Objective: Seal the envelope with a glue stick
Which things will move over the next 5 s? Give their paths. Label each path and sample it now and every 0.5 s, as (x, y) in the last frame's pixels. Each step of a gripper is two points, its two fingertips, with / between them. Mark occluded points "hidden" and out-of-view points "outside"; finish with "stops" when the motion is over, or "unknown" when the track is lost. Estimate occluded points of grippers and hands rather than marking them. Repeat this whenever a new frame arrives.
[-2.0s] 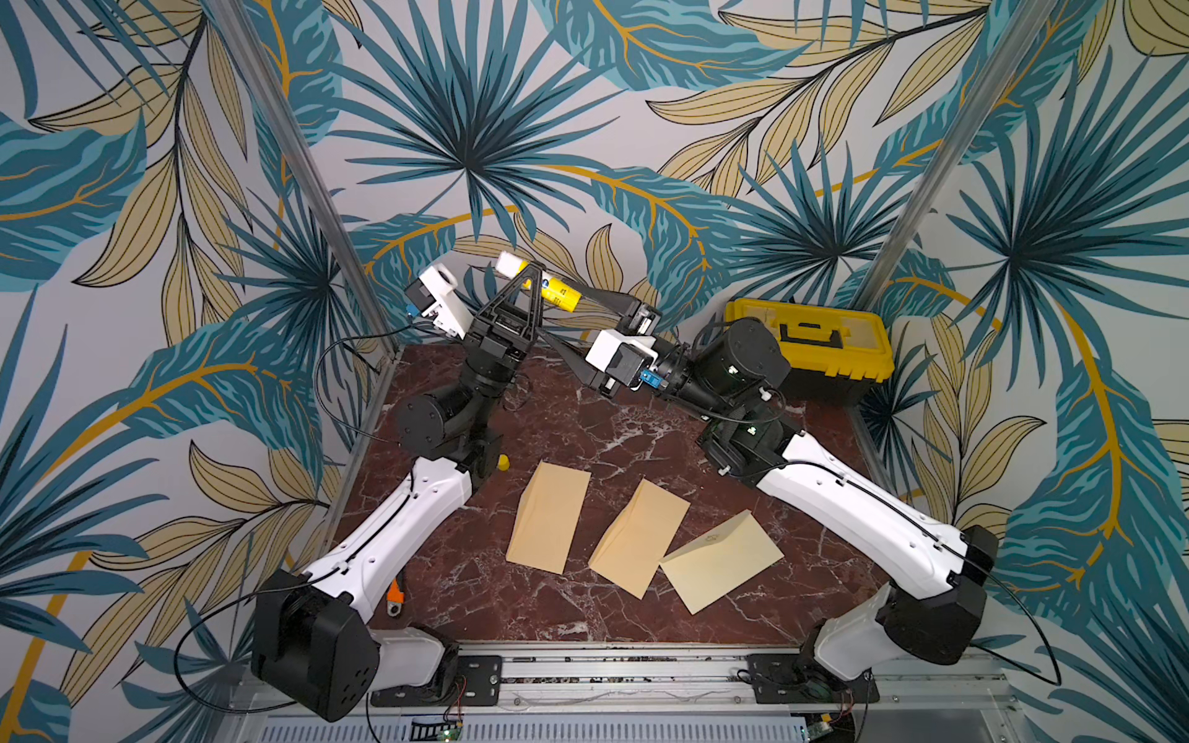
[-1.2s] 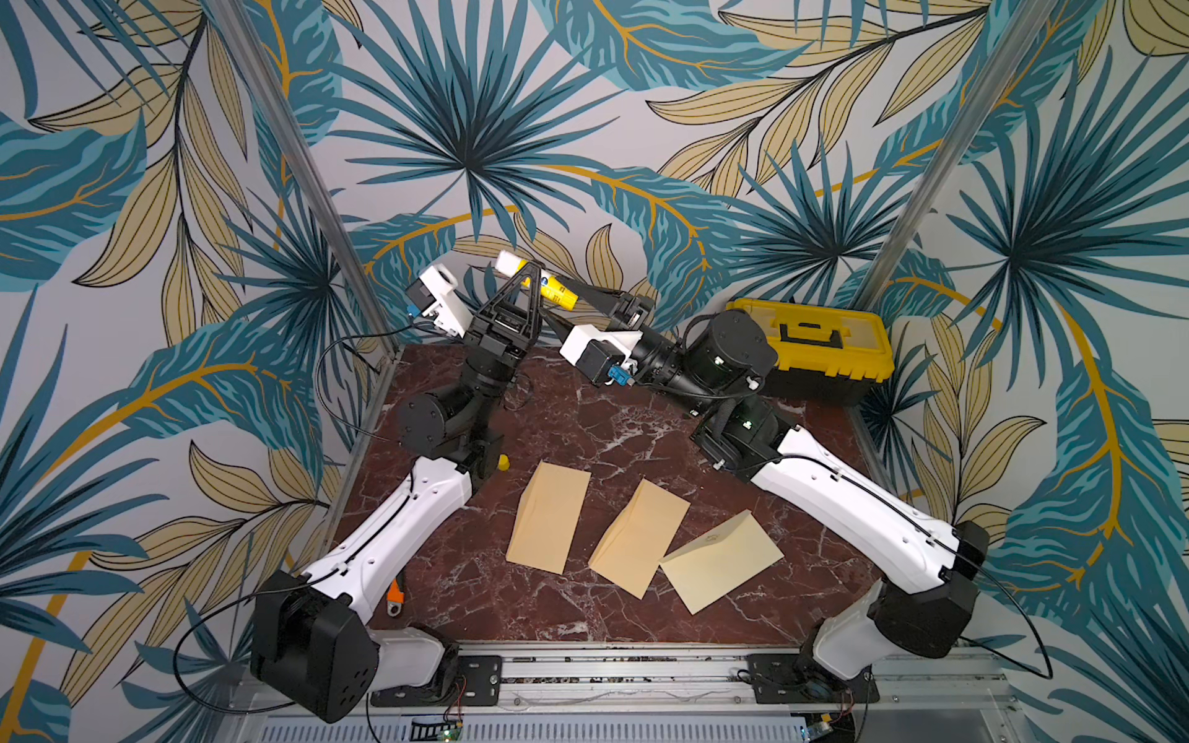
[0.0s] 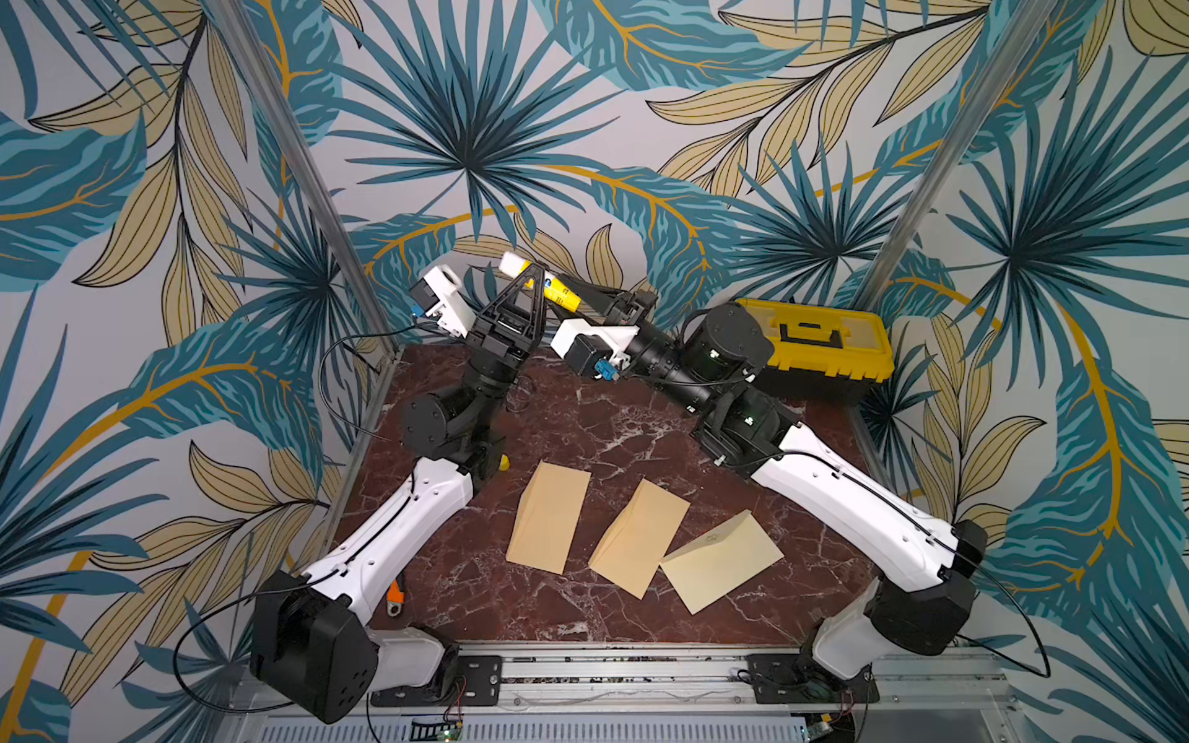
yellow glue stick: (541, 282) (541, 282) (563, 292) (636, 335) (703, 389) (762, 463) (794, 489) (790, 497) (779, 504) (767, 511) (767, 509)
cream envelope: (721, 563) (721, 563) (721, 563) (721, 563) (721, 563) (721, 563) (721, 563) (714, 553) (703, 537) (691, 520) (691, 520)
robot's left gripper: (543, 266)/(539, 267) (544, 266)/(539, 268) (556, 292)/(556, 292) (585, 322)/(592, 321) (645, 382)/(660, 385) (682, 476)/(697, 487) (717, 527)/(729, 545) (711, 534)/(724, 556) (695, 521)/(706, 534) (681, 509)/(693, 518) (674, 479)/(699, 499)
robot's right gripper: (548, 296)/(559, 277) (549, 296)/(559, 278) (570, 305)/(581, 288) (658, 317)/(669, 304) (704, 397)/(716, 392) (755, 478)/(769, 479) (795, 490)/(808, 497) (795, 493)/(808, 500) (787, 500)/(800, 506) (760, 507)/(773, 512) (759, 505)/(772, 510)

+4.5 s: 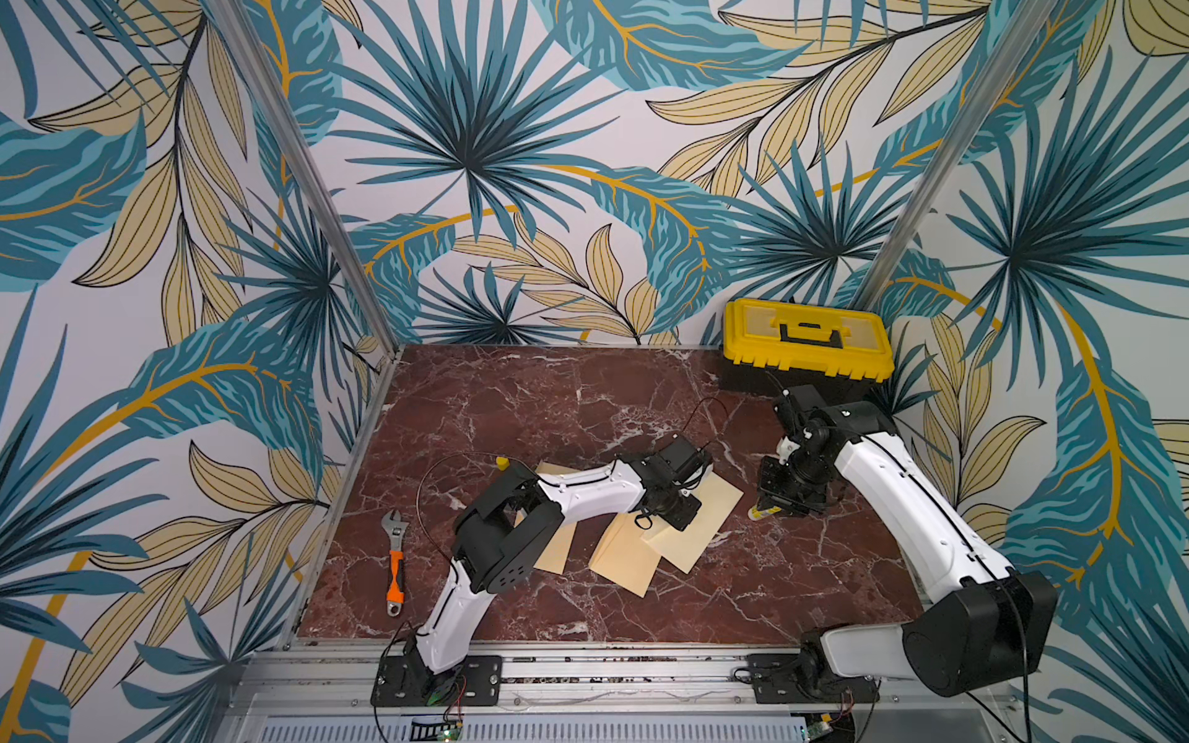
yellow glue stick: (767, 511) (767, 509) (767, 507) (767, 507) (765, 505) (762, 504) (758, 502) (754, 501) (748, 500) stops
cream envelope: (691, 520) (691, 520) (691, 520) (687, 513) (680, 509) (674, 503) (667, 496) (662, 492) (658, 490) (655, 489) (664, 493)
robot's left gripper: (681, 509)/(693, 518) (674, 479)/(699, 499) (671, 490)/(696, 514) (670, 489)/(688, 502) (661, 487)/(682, 499) (654, 482)/(668, 490) (647, 475)/(656, 478) (661, 473)/(670, 476) (654, 469)/(676, 481) (643, 473)/(658, 482) (652, 476)/(652, 476)
robot's right gripper: (760, 507)/(773, 512) (759, 505)/(772, 510) (759, 504)/(772, 509) (759, 504)/(773, 509) (759, 502)/(772, 506) (759, 498)/(772, 503) (755, 497)/(769, 501) (739, 499)/(752, 503) stops

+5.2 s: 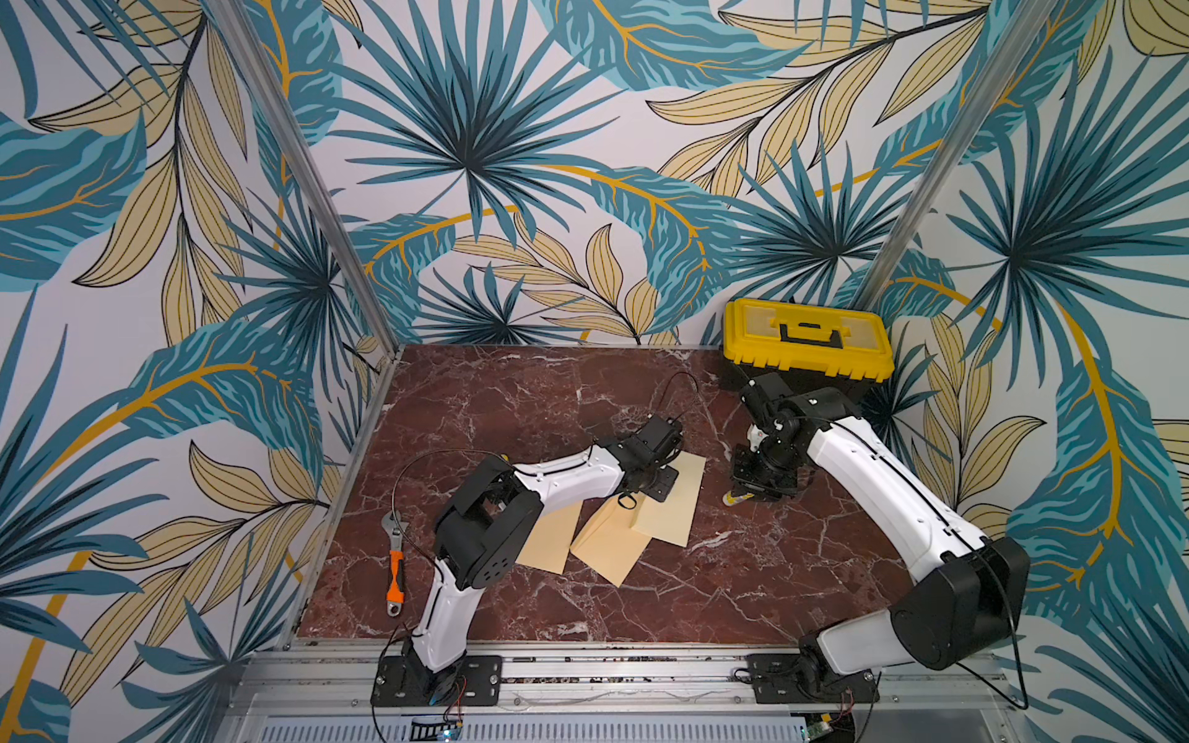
yellow glue stick: (741, 496) (726, 498) (707, 493) (691, 482) (691, 480) (690, 485) (684, 494) (687, 486) (686, 493) (691, 492) (691, 483)
robot's right gripper: (734, 493)/(747, 497) (725, 496)/(738, 500) (695, 495)/(707, 498) (680, 476)/(691, 479) (683, 480)/(695, 482) (681, 488)/(693, 489) (675, 500)/(686, 502) (682, 492)/(694, 493) (676, 499)/(688, 500) (682, 499)/(694, 500) (681, 489)/(692, 491)

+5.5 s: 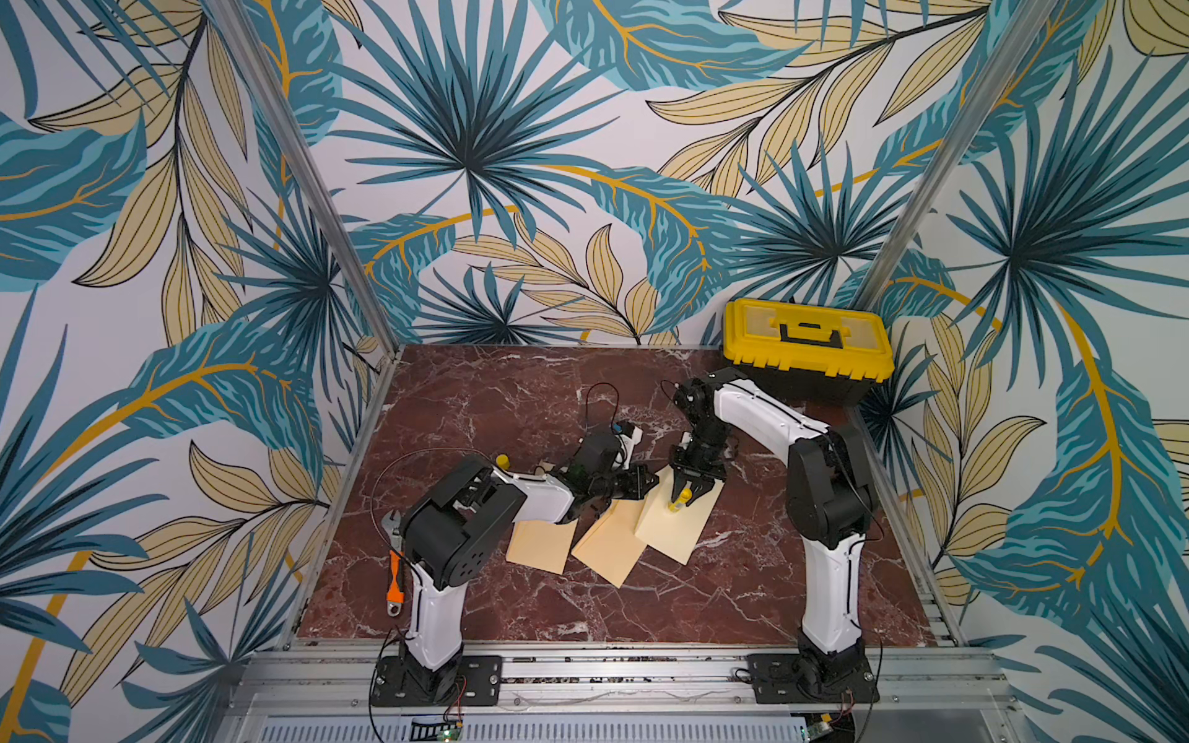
yellow glue stick: (686, 494) (690, 489) (693, 482) (689, 484) (682, 492) (681, 488) (685, 484) (691, 487) (730, 470) (746, 465) (752, 467)
robot's left gripper: (657, 479)/(657, 479) (657, 479)/(657, 479) (657, 479)/(657, 479) (656, 480)/(656, 480) (656, 481)/(656, 481) (656, 481)/(656, 481) (656, 481)/(656, 481) (655, 481)/(656, 481) (658, 487)/(676, 492) (675, 461)/(680, 463) (677, 495)/(681, 497)
robot's right gripper: (674, 501)/(685, 504) (682, 490)/(694, 493) (690, 476)/(701, 478) (682, 476)/(694, 478) (676, 492)/(688, 493) (678, 480)/(690, 481) (676, 494)/(688, 495) (682, 498)/(694, 498) (718, 467)/(730, 469) (732, 461)/(744, 464) (738, 463)/(751, 466)

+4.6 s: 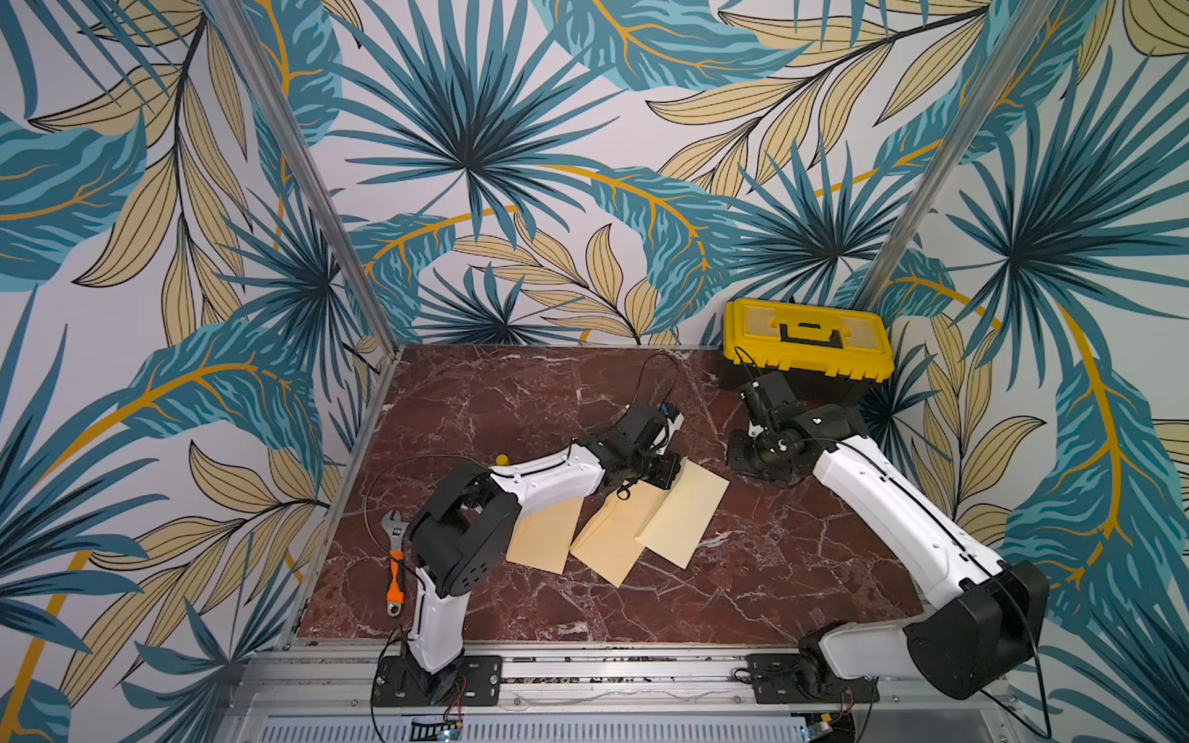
yellow glue stick: (749, 464) (752, 468) (752, 468) (752, 468) (758, 468) (783, 467) stops
robot's left gripper: (676, 468)/(680, 469) (677, 499)/(681, 500) (679, 501)/(682, 503) (681, 507)/(686, 508) (687, 516)/(691, 518) (688, 516)/(694, 520) (686, 511)/(691, 515) (688, 523)/(693, 526) (688, 520)/(694, 523) stops
robot's right gripper: (733, 461)/(746, 464) (738, 463)/(751, 466) (739, 466)/(751, 469) (738, 466)/(751, 469) (742, 469)/(755, 472) (773, 466)/(786, 471) stops

